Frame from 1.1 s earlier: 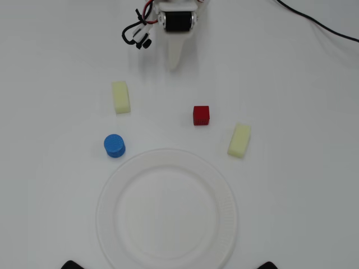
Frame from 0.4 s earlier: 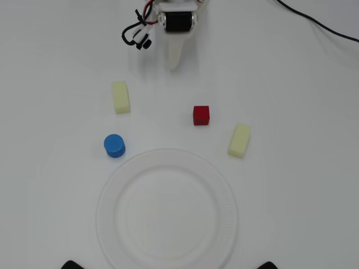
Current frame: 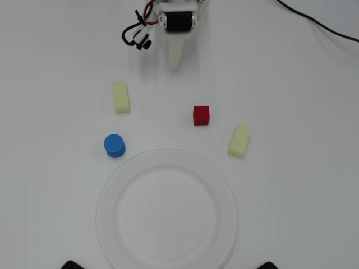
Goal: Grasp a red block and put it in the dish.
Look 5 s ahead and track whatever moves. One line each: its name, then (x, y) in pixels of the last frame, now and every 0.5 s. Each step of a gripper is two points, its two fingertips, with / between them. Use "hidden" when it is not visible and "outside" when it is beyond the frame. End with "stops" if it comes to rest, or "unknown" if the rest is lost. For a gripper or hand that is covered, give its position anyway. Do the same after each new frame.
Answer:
red block: (201, 115) (201, 115) (201, 115) (201, 115) (201, 111) (189, 120) (174, 160) (163, 200) stops
white robot gripper: (173, 69)/(171, 70) (186, 76)/(184, 78) (220, 94)/(219, 99) (203, 125)/(202, 107) (200, 120)/(200, 107) (186, 128)/(188, 115) (173, 165)/(169, 155) (163, 206)/(160, 193) (170, 198)/(162, 183) (182, 72)/(163, 61) (168, 61)/(160, 57)

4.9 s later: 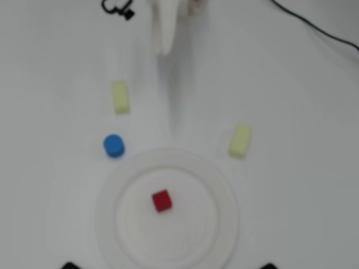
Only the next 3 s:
white robot gripper: (166, 54)/(158, 54) (175, 86)/(171, 69) (172, 71)/(171, 69) stops

